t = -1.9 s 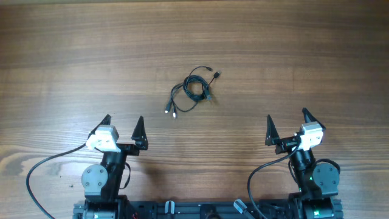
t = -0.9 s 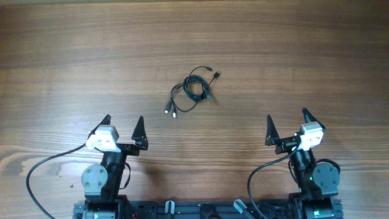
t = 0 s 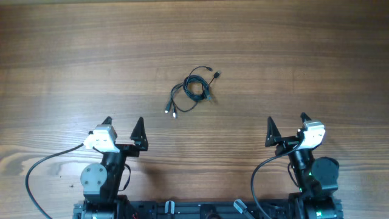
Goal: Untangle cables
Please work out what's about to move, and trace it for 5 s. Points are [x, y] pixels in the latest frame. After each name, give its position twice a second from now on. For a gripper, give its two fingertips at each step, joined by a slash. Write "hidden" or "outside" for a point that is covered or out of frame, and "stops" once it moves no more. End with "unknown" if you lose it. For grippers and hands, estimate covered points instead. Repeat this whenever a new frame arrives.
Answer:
tangled black cable bundle: [193, 91] [193, 91] [193, 91] [193, 91] [193, 91] [193, 91] [193, 91] [193, 92] [207, 90] [227, 101] [238, 107]
robot's left gripper: [111, 117]/[140, 118] [109, 115]/[139, 112] [119, 127]/[147, 121] [139, 89]/[166, 83] [166, 86]/[195, 84] [166, 87]/[194, 85] [170, 83]/[198, 81] [181, 94]/[190, 91] [197, 95]/[197, 95] [222, 101]/[222, 101] [230, 107]/[230, 107]
robot's right gripper: [270, 118]/[301, 114] [272, 111]/[304, 110] [264, 102]/[294, 100] [263, 101]/[294, 99] [263, 101]/[294, 99] [263, 101]/[294, 99] [263, 101]/[294, 99] [263, 101]/[294, 99] [261, 102]/[290, 99] [243, 105]/[258, 104] [247, 102]/[256, 102]

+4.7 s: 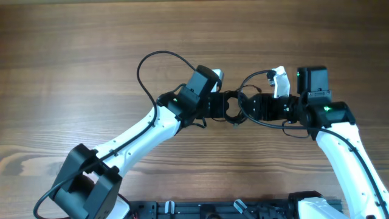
tangled black cable bundle: [235, 107] [240, 106] [240, 107] [221, 106] [218, 111] [217, 105] [221, 103] [200, 106] [205, 104] [198, 105] [193, 107]
robot's left gripper: [227, 105]/[227, 105] [232, 105]/[233, 105] [234, 106]/[234, 106] [212, 104]/[212, 104] [210, 110]/[210, 110] [210, 104]/[210, 104] [220, 100]/[220, 100] [188, 102]/[188, 102] [203, 101]/[203, 101] [199, 110]/[199, 110] [178, 101]/[178, 101]
robot's right gripper: [243, 104]/[255, 104] [248, 103]/[256, 102] [251, 104]/[255, 104] [240, 108]/[252, 106] [229, 111]/[240, 109] [217, 106]/[227, 105] [219, 104]/[222, 104] [211, 106]/[215, 105] [215, 105]/[220, 104] [231, 115]/[231, 115] [256, 118]/[258, 120]

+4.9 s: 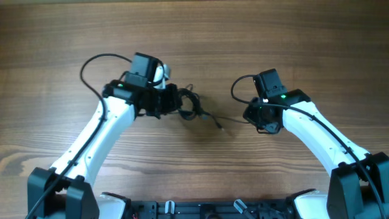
tangled black cable bundle: [192, 106] [198, 107] [202, 111] [203, 111] [201, 113] [197, 113] [198, 114] [203, 115] [197, 113] [192, 118] [189, 121]
robot's left gripper: [180, 103]/[181, 103] [188, 103]/[188, 103] [194, 107]/[194, 107] [195, 107]/[195, 107] [194, 108]/[194, 108] [190, 108]/[190, 108] [190, 109]/[190, 109] [194, 111]/[194, 111] [183, 107]/[183, 107] [170, 108]/[170, 108] [165, 105]/[189, 105]
robot's right gripper: [254, 120]/[254, 120] [218, 102]/[231, 103] [208, 107]/[215, 105] [223, 111]/[223, 111] [213, 103]/[221, 102] [212, 110]/[220, 109] [207, 107]/[214, 105] [218, 110]/[219, 110] [256, 121]/[264, 124] [224, 111]/[242, 113] [230, 109]/[252, 113]

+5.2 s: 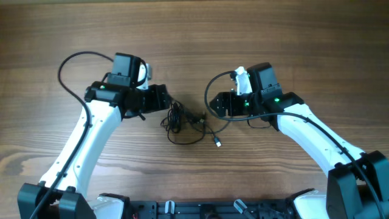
tangled black cable bundle: [188, 122] [193, 122] [208, 124] [214, 125] [214, 125] [211, 124] [202, 124] stops
robot's left gripper: [149, 105]/[170, 100] [154, 116]/[158, 114] [195, 121]/[206, 119] [189, 124]/[196, 123] [187, 126]/[193, 125] [186, 127]/[192, 126] [178, 115]/[183, 114] [188, 113]/[195, 110] [196, 124]/[203, 122] [199, 122]/[201, 122] [168, 107]/[168, 107]
robot's right gripper: [210, 104]/[228, 103] [212, 107]/[231, 108] [222, 112]/[243, 116] [210, 107]/[231, 109] [205, 114]/[221, 114] [210, 115]/[210, 115] [195, 114]/[196, 114] [195, 114]/[196, 114] [197, 113]/[197, 113] [197, 113]/[198, 113] [217, 120]/[218, 120]

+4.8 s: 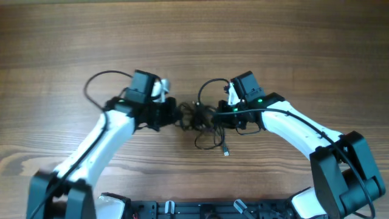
robot's left gripper: [182, 116]/[182, 116] [152, 117]/[159, 114] [153, 111]/[171, 105] [169, 128]/[186, 124] [181, 123]/[196, 118] [182, 126]/[185, 125] [158, 117]/[158, 117] [123, 115]/[131, 108] [153, 120]/[166, 116] [180, 128]/[193, 133] [189, 134]/[190, 134]
robot's right gripper: [213, 121]/[214, 121] [219, 121]/[220, 121] [206, 115]/[207, 115] [205, 116]/[205, 116] [205, 116]/[205, 116] [205, 116]/[205, 116] [210, 118]/[210, 118] [213, 119]/[214, 119] stops

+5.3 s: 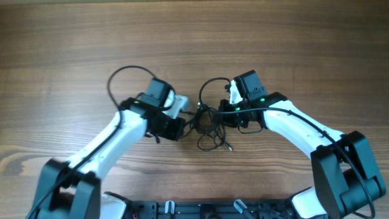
tangled black cable bundle: [202, 126] [202, 125] [191, 127] [182, 128] [185, 126] [185, 125] [189, 127] [198, 129] [208, 130] stops
robot's left gripper: [183, 133]/[183, 133] [124, 109]/[133, 104] [146, 107]/[162, 103] [153, 104]/[168, 102] [154, 108]/[171, 109] [170, 108]/[172, 108] [154, 105]/[154, 105] [155, 104]/[155, 104] [136, 82]/[136, 82] [121, 82]/[122, 81] [163, 106]/[171, 103]
robot's right gripper: [214, 119]/[215, 119] [212, 115]/[212, 115] [186, 115]/[185, 115] [184, 112]/[184, 112] [185, 109]/[185, 109] [184, 112]/[184, 112] [209, 123]/[211, 123] [226, 124]/[229, 124] [237, 124]/[238, 124] [225, 118]/[231, 119] [224, 108]/[232, 109]

